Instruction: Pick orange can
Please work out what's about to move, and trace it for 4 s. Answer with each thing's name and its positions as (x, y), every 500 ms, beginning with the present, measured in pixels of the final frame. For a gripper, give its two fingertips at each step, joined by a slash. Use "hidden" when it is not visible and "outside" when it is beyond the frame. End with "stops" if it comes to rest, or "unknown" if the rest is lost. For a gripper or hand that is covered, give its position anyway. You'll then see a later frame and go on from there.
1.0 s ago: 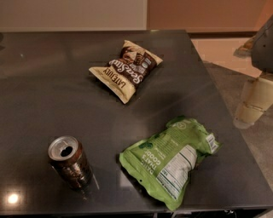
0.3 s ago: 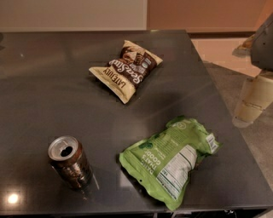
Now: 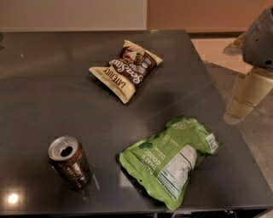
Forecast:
orange can: (71, 163) (71, 163) (71, 163) (71, 163) (71, 163) (71, 163) (71, 163) (71, 154) (80, 140)
robot gripper: (224, 51)/(230, 121) (192, 54)/(201, 123) (156, 66)/(168, 136) (121, 82)/(135, 156) (91, 98)/(107, 175) (72, 110)/(88, 188) (60, 126)/(74, 188) (63, 136)/(70, 169) (73, 120)/(78, 153)

